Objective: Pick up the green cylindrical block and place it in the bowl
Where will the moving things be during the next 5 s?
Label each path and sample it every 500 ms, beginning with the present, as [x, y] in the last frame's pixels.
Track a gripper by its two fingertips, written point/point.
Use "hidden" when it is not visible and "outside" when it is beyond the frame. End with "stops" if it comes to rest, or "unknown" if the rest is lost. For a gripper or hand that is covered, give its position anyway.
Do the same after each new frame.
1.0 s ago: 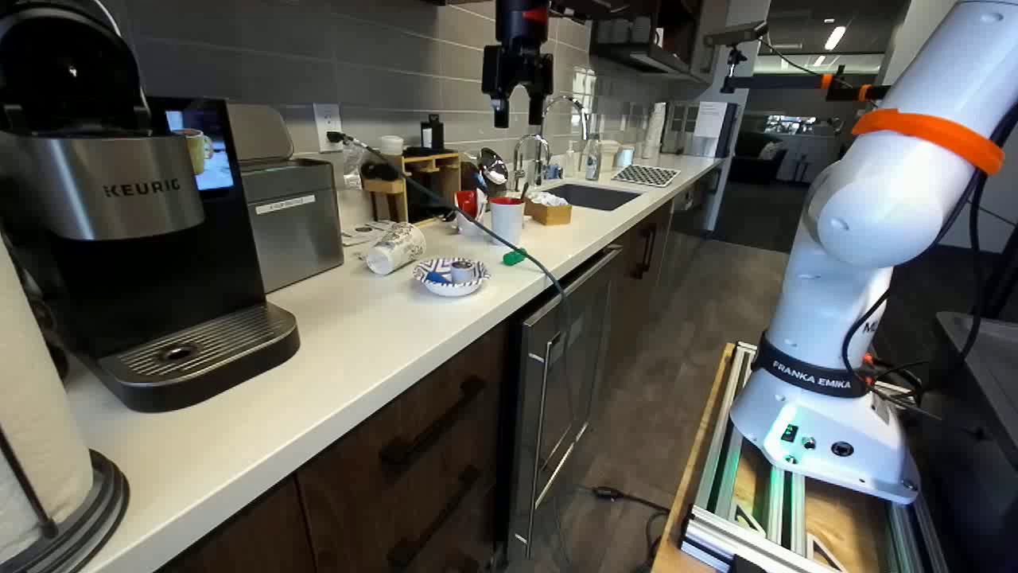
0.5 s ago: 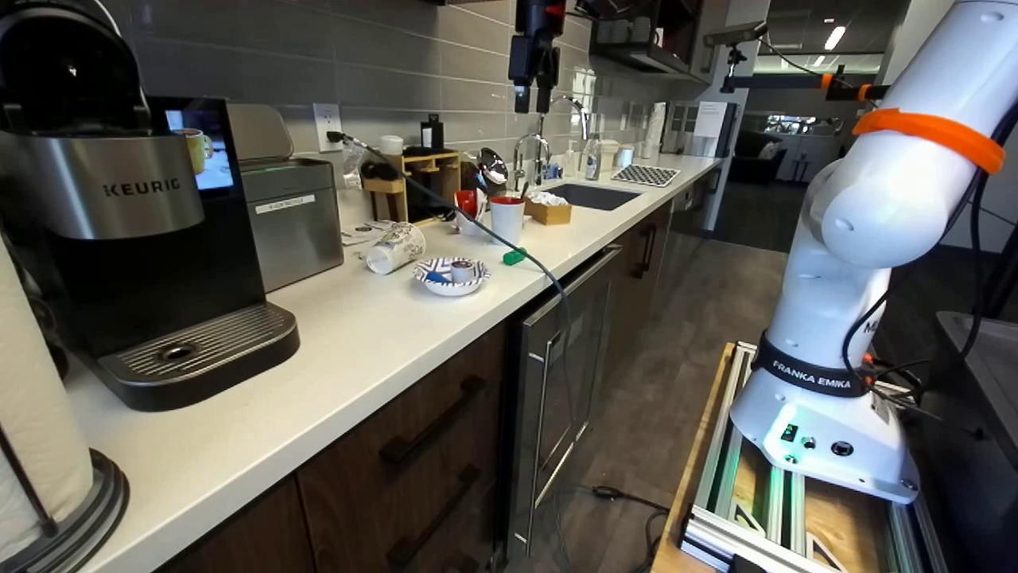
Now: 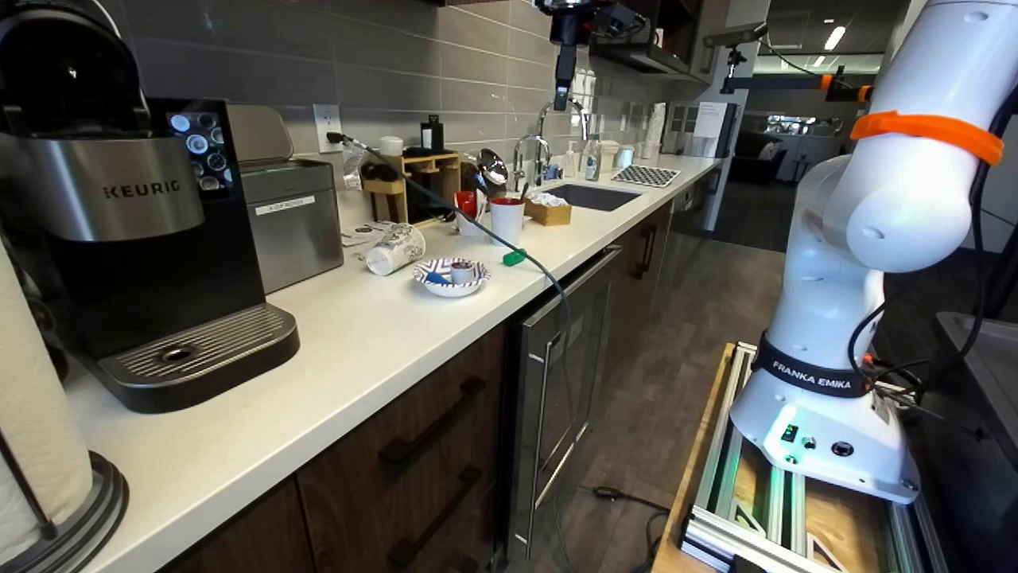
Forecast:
gripper: [560, 110]/[561, 110] [556, 113]/[560, 113] [561, 124]/[582, 125] [565, 172]/[601, 174] [560, 174]/[598, 176] [534, 157]/[570, 173] [527, 198]/[565, 212] [521, 226]/[559, 235] [518, 226]/[552, 235] [512, 234]/[543, 242] [516, 240]/[544, 246]

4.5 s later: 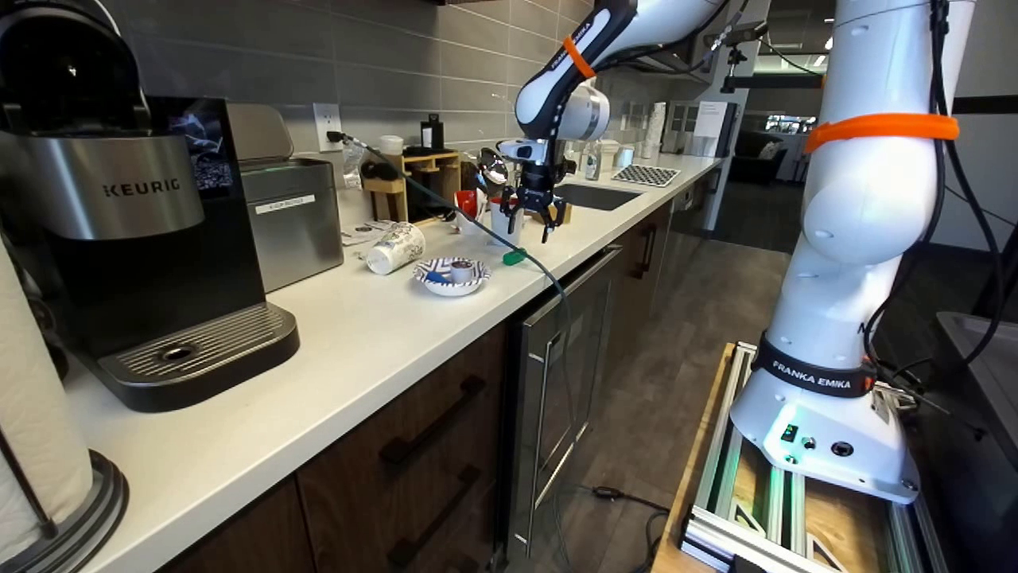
green cylindrical block: [514, 256] [514, 256] [514, 256] [515, 256] [515, 256] [531, 231] [534, 229] [483, 242] [453, 248] [443, 254] [438, 261]
gripper: [512, 234]/[543, 242] [516, 239]/[544, 245] [515, 249]/[537, 254] [512, 252]/[530, 256] [515, 254]/[527, 257] [533, 225]/[544, 228] [533, 227]/[545, 230] [476, 239]/[492, 244] [446, 238]/[462, 243] [439, 253]/[454, 256] [432, 255]/[447, 258]

